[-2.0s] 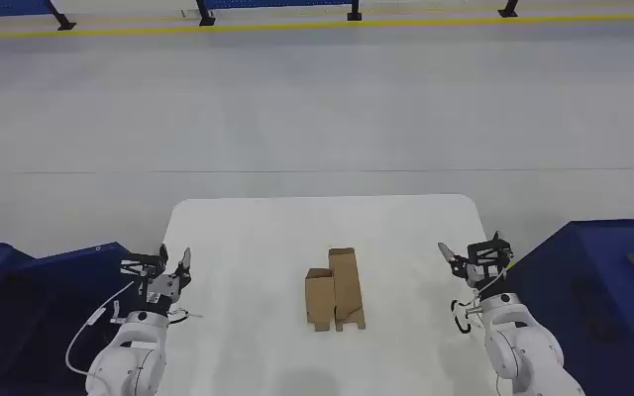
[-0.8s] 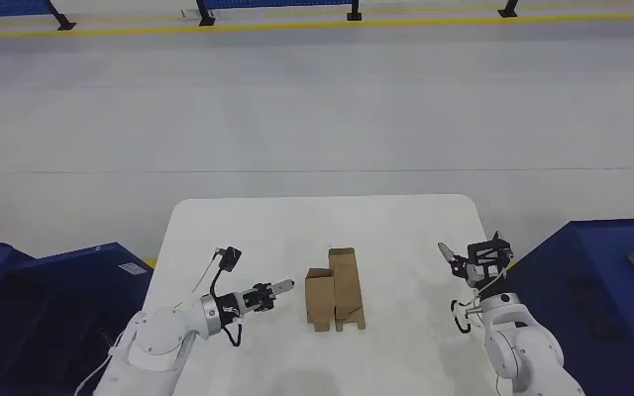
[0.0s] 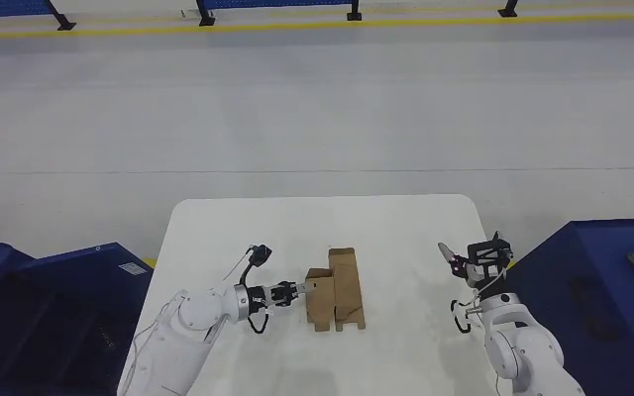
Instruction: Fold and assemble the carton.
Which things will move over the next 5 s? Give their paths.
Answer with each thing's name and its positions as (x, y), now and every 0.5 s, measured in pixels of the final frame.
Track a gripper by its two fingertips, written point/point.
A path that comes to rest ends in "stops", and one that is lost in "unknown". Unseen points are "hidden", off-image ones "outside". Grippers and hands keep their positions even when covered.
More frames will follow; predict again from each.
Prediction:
brown cardboard carton: (336, 293) (340, 293) (342, 292) (345, 287) (346, 298) (355, 284) (363, 282) (372, 274) (383, 243) (354, 234) (343, 234)
robot's left gripper: (293, 292)/(316, 284) (311, 294)/(323, 291) (319, 293)/(323, 292) (322, 288)/(322, 288) (321, 301)/(321, 301) (324, 279)/(323, 279) (338, 285)/(338, 285) (324, 283)/(320, 274) (278, 276)/(263, 249) stops
robot's right gripper: (435, 246)/(495, 235) (435, 246)/(495, 235) (435, 246)/(495, 235) (426, 256)/(463, 244) (428, 276)/(422, 284) (421, 274)/(409, 288) (390, 274)/(380, 285) (384, 275)/(384, 275) (396, 258)/(396, 258) (375, 247)/(374, 246) (363, 266)/(362, 265)

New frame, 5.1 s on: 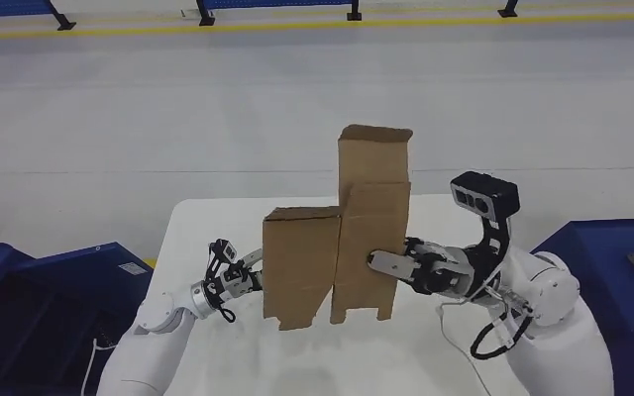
brown cardboard carton: (343, 235) (335, 219) (362, 225) (441, 163) (335, 241) (339, 235) (369, 189) (309, 218) (309, 241) (334, 266) (360, 291)
robot's right gripper: (367, 258)/(367, 257) (336, 246)/(336, 247) (361, 257)/(361, 258) (459, 181)/(457, 182) (357, 254)/(357, 254) (363, 249)/(363, 249) (432, 205)/(432, 203) (312, 221)/(312, 220) (314, 218)/(314, 218) (337, 215)/(337, 215) (383, 291)/(383, 292)

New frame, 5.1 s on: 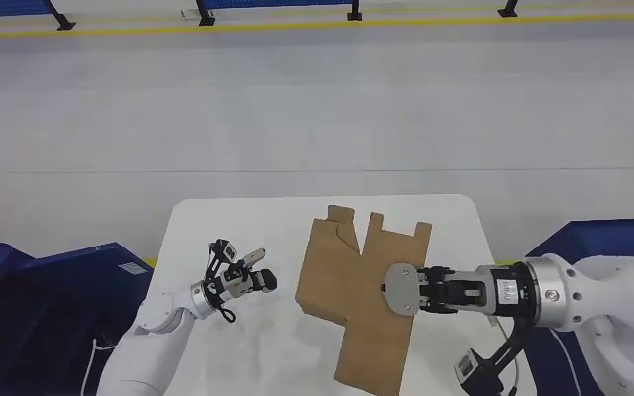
brown cardboard carton: (364, 294) (389, 260) (422, 240) (537, 119) (463, 174) (384, 232) (359, 247) (334, 280) (327, 281) (322, 283) (320, 293)
robot's left gripper: (278, 276)/(262, 249) (278, 276)/(262, 249) (278, 276)/(262, 249) (278, 276)/(262, 249) (278, 276)/(262, 249) (278, 276)/(262, 249) (268, 263)/(253, 244) (295, 278)/(291, 272) (304, 284)/(302, 279) (302, 284)/(301, 283) (300, 297)/(300, 297)
robot's right gripper: (382, 287)/(382, 287) (390, 220)/(391, 219) (425, 211)/(426, 210) (580, 153)/(580, 151) (411, 221)/(410, 220) (411, 242)/(410, 242) (368, 260)/(368, 260) (348, 281)/(348, 281) (342, 281)/(341, 281) (336, 281)/(335, 281) (375, 230)/(359, 257)

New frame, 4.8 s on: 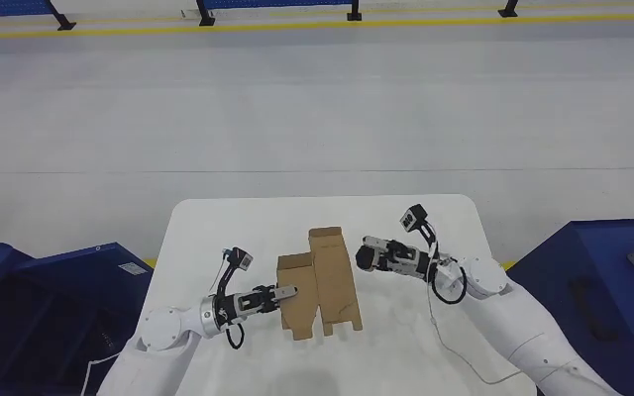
brown cardboard carton: (319, 285) (323, 299) (326, 304) (342, 287) (367, 256) (350, 251) (337, 251) (338, 250) (340, 256) (342, 260) (340, 261)
robot's left gripper: (298, 288)/(298, 288) (301, 306)/(301, 306) (303, 310)/(303, 310) (296, 296)/(291, 292) (285, 277)/(275, 268) (281, 261)/(290, 305) (296, 256)/(323, 313) (317, 272)/(334, 338) (339, 285)/(353, 355) (340, 283)/(355, 351) (334, 285)/(349, 354)
robot's right gripper: (365, 238)/(356, 256) (359, 244)/(350, 269) (343, 259)/(343, 260) (377, 231)/(377, 231) (394, 221)/(394, 221) (371, 225)/(371, 225) (356, 223)/(356, 223) (352, 218)/(352, 218) (339, 237)/(339, 237) (337, 243)/(337, 244) (347, 232)/(347, 232)

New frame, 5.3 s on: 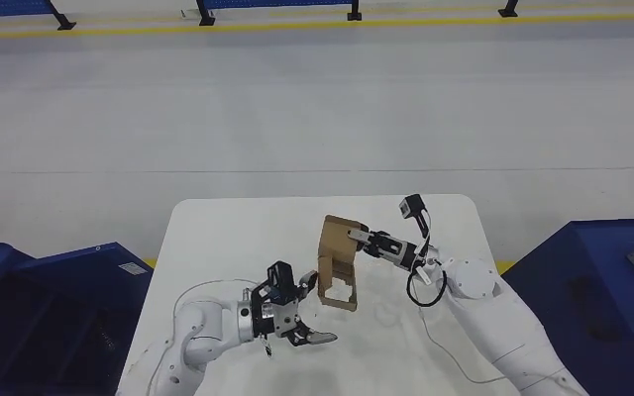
brown cardboard carton: (340, 261) (352, 247) (364, 241) (360, 241) (356, 244) (350, 249) (345, 251) (341, 253) (337, 254) (341, 263) (349, 271)
robot's left gripper: (322, 278)/(336, 346) (289, 256)/(308, 317) (280, 243)/(302, 303) (272, 244)/(320, 291) (285, 241)/(338, 281) (295, 242)/(336, 269) (318, 253)/(318, 254) (311, 244)/(312, 245) (318, 246)/(319, 246) (321, 249)/(322, 250) (320, 244)/(320, 244)
robot's right gripper: (347, 231)/(347, 232) (376, 208)/(376, 208) (385, 202)/(384, 202) (383, 198)/(382, 198) (371, 206)/(370, 207) (367, 209)/(367, 209) (361, 213)/(361, 213) (421, 185)/(384, 223) (441, 188)/(403, 215) (450, 210)/(408, 227) (453, 224)/(410, 238)

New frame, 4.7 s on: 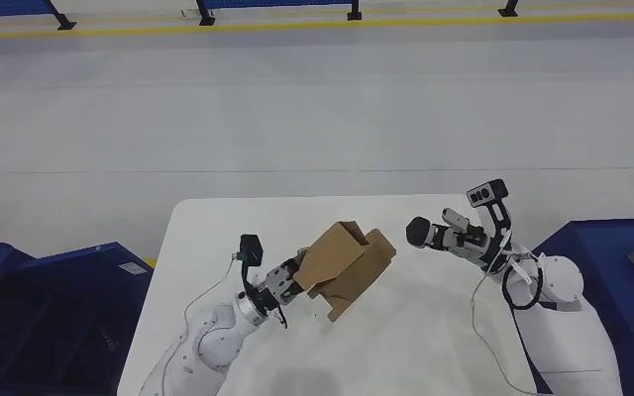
brown cardboard carton: (344, 267) (352, 273) (358, 275) (360, 277) (365, 280) (368, 289) (365, 284) (369, 271) (373, 259) (374, 247) (371, 250)
robot's left gripper: (324, 254)/(325, 254) (323, 252)/(323, 252) (334, 267)/(333, 267) (334, 269)/(334, 269) (339, 278)/(339, 278) (343, 290)/(343, 290) (345, 292)/(345, 292) (345, 291)/(345, 291) (339, 289)/(339, 282) (280, 240)/(273, 227) (297, 242)/(284, 231)
robot's right gripper: (447, 212)/(406, 229) (458, 227)/(412, 242) (434, 247)/(394, 264) (412, 262)/(386, 276) (392, 260)/(377, 271) (383, 279)/(375, 286) (382, 266)/(374, 273) (372, 276)/(369, 279) (376, 259)/(376, 260) (384, 230)/(384, 231) (376, 243)/(375, 243)

